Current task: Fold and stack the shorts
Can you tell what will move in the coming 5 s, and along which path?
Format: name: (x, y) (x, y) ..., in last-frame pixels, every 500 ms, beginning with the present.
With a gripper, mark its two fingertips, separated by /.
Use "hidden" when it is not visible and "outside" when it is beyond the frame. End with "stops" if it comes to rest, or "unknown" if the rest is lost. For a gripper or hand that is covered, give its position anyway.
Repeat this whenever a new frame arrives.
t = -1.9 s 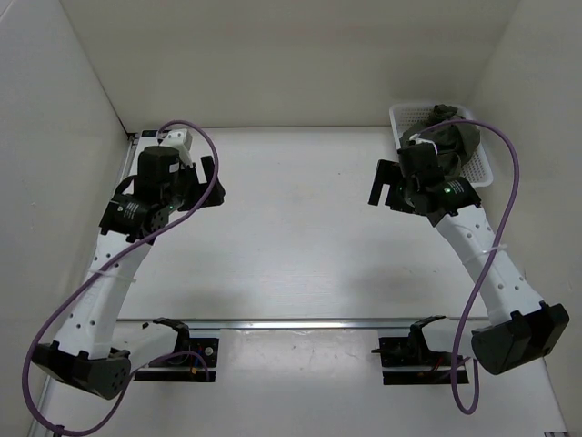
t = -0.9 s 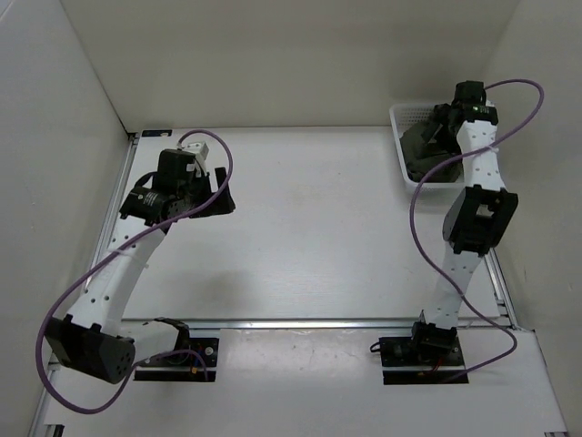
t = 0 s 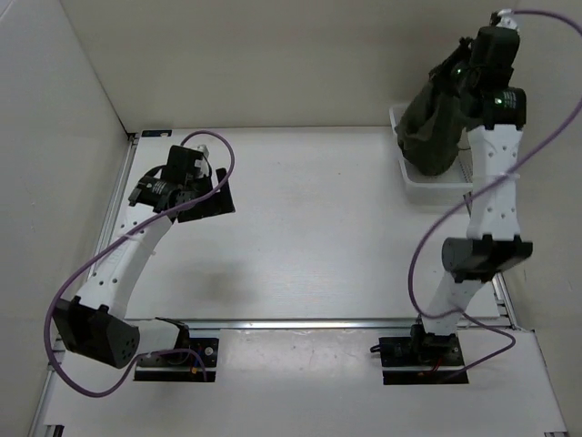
olive green shorts: (435, 117) (363, 166) (299, 229) (267, 261) (279, 250) (303, 240) (306, 239) (307, 237) (303, 201) (285, 185) (299, 233)
robot's left gripper: (203, 215)/(233, 209) (184, 217)/(217, 209) (192, 227)/(221, 220) (219, 295)/(243, 286) (289, 210)/(289, 210) (301, 201)/(326, 199) (232, 247)/(257, 237) (253, 234)/(255, 233) (260, 178)/(260, 178) (251, 141)/(252, 141) (235, 192)/(241, 190)
robot's right gripper: (433, 72)/(433, 72) (340, 97)/(340, 97) (323, 157)/(353, 160) (306, 243)/(338, 243) (351, 191)/(384, 200) (377, 227)/(408, 239) (273, 281)/(303, 271) (281, 286)/(282, 285) (333, 198)/(333, 198) (363, 159)/(363, 159) (368, 202)/(394, 204)

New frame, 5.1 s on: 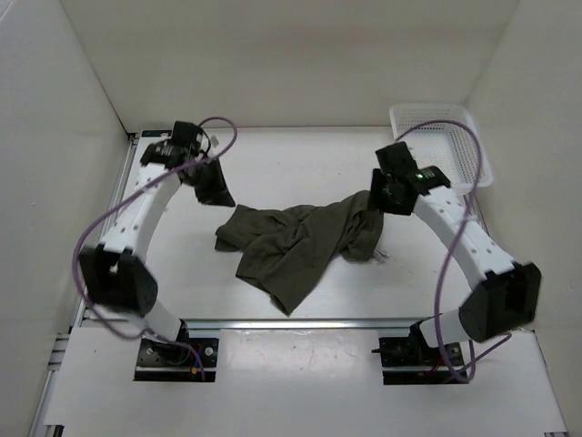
olive green shorts: (302, 242) (302, 242) (302, 242) (302, 242) (307, 239) (305, 231) (304, 229) (296, 211) (280, 124) (290, 186) (296, 215)
robot's left gripper: (235, 205)/(235, 204) (267, 297)/(288, 298) (279, 313)/(304, 317) (273, 302)/(299, 298) (289, 289)/(289, 289) (271, 225)/(271, 225) (254, 224)/(254, 224) (228, 201)/(228, 201) (185, 107)/(185, 107) (190, 243)/(213, 226) (203, 266)/(218, 254)
robot's right gripper: (374, 208)/(393, 210) (387, 230)/(387, 230) (388, 228)/(389, 228) (388, 227)/(389, 227) (382, 227)/(391, 232) (352, 214)/(370, 229) (360, 195)/(375, 211) (360, 178)/(360, 178) (366, 78)/(366, 78) (361, 211)/(386, 224) (380, 242)/(381, 243)

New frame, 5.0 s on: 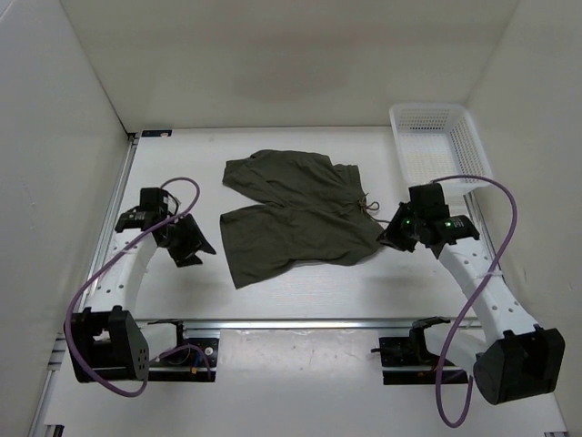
olive green shorts: (296, 215) (296, 215) (296, 214) (303, 203) (307, 217) (312, 237) (312, 239) stops
robot's left gripper: (202, 261)/(215, 251) (227, 284)/(248, 270) (242, 281)/(242, 281) (225, 224)/(225, 224) (209, 284)/(233, 268) (235, 184)/(235, 184) (246, 176)/(264, 170) (254, 190)/(254, 190) (239, 202)/(239, 202) (217, 229)/(219, 229) (220, 171)/(242, 162)
robot's right gripper: (379, 239)/(382, 240) (383, 244)/(392, 255) (375, 245)/(382, 254) (388, 200)/(388, 200) (387, 255)/(410, 273) (405, 208)/(405, 208) (388, 199)/(388, 199) (387, 202)/(387, 202) (388, 210)/(388, 210) (389, 215)/(390, 216) (378, 186)/(393, 194)

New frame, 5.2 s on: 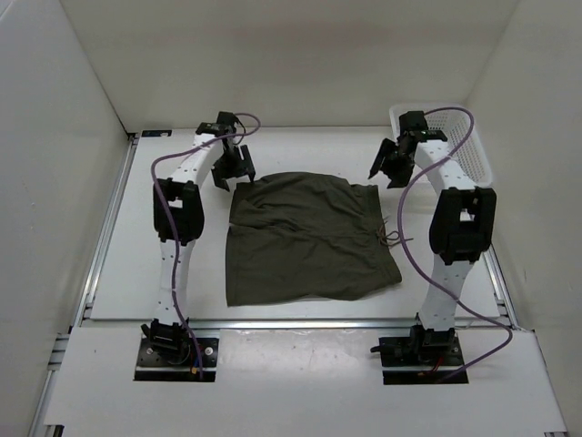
olive green shorts: (308, 240) (308, 240) (292, 239) (291, 240) (292, 239) (290, 232) (287, 222) (286, 223) (286, 223) (287, 222) (288, 218)
robot's left gripper: (229, 190)/(251, 182) (243, 189)/(243, 189) (215, 178)/(215, 178) (209, 178)/(216, 174) (218, 185)/(224, 181) (223, 169)/(223, 169) (212, 164)/(222, 157) (177, 169)/(197, 154) (203, 290)/(224, 272) (218, 298)/(235, 286) (225, 269)/(225, 269)
robot's right gripper: (370, 178)/(387, 186) (370, 188)/(370, 188) (364, 182)/(364, 182) (359, 175)/(359, 175) (360, 175)/(360, 175) (360, 174)/(360, 174) (347, 156)/(366, 165) (348, 164)/(366, 172) (369, 248)/(383, 255) (362, 251)/(380, 262) (367, 256)/(379, 267)

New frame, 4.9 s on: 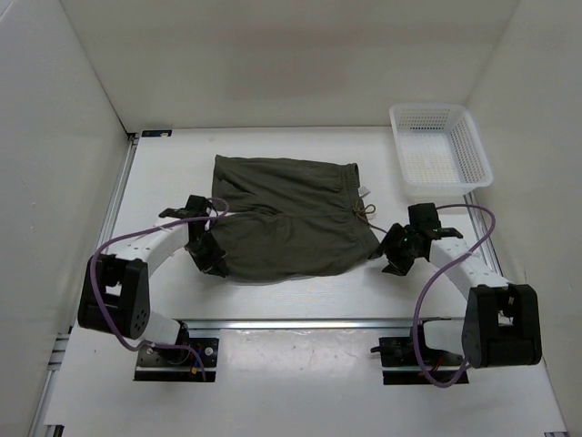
olive green shorts: (289, 219) (286, 213) (286, 212) (289, 206) (293, 198) (297, 191) (296, 183) (296, 183) (295, 184) (291, 201) (289, 220)
robot's left gripper: (226, 274)/(226, 274) (223, 271)/(223, 271) (223, 264)/(223, 264) (219, 264)/(219, 264) (214, 248)/(214, 248) (219, 167)/(219, 167) (213, 157)/(232, 141) (206, 197)/(228, 182) (225, 206)/(234, 200) (225, 197)/(225, 197) (205, 242)/(215, 236)
robot's right gripper: (370, 257)/(383, 269) (363, 246)/(372, 254) (363, 238)/(372, 245) (369, 239)/(369, 239) (384, 234)/(384, 234) (377, 177)/(377, 177) (357, 137)/(379, 150) (360, 185)/(384, 199) (354, 183)/(369, 192) (363, 198)/(364, 199) (355, 241)/(374, 249)

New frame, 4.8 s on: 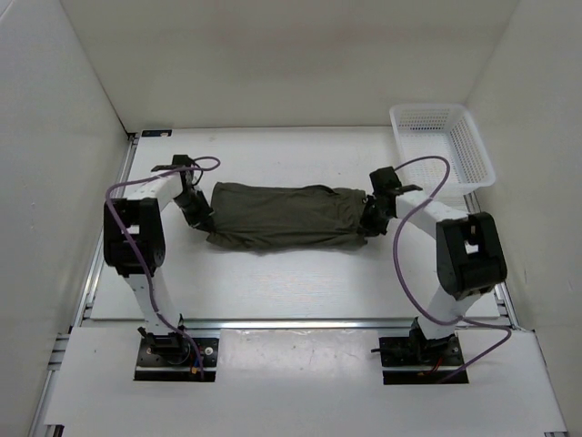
olive green shorts: (287, 217) (291, 228) (294, 229) (280, 220) (282, 219) (297, 226) (298, 226) (300, 225) (305, 227) stops
robot's left gripper: (214, 232)/(214, 232) (196, 246)/(220, 232) (227, 237)/(227, 237) (213, 177)/(213, 177) (277, 187)/(277, 187) (301, 205)/(301, 205) (298, 207)/(298, 207) (300, 199)/(300, 199) (329, 204)/(329, 204) (314, 213)/(341, 217) (278, 209)/(278, 209)
robot's right gripper: (360, 233)/(362, 234) (367, 227)/(397, 238) (381, 222)/(413, 235) (388, 227)/(420, 240) (388, 227)/(420, 240) (378, 229)/(410, 240) (341, 241)/(351, 246) (343, 243)/(343, 243) (342, 244)/(342, 244) (346, 243)/(354, 246) (361, 218)/(361, 218)

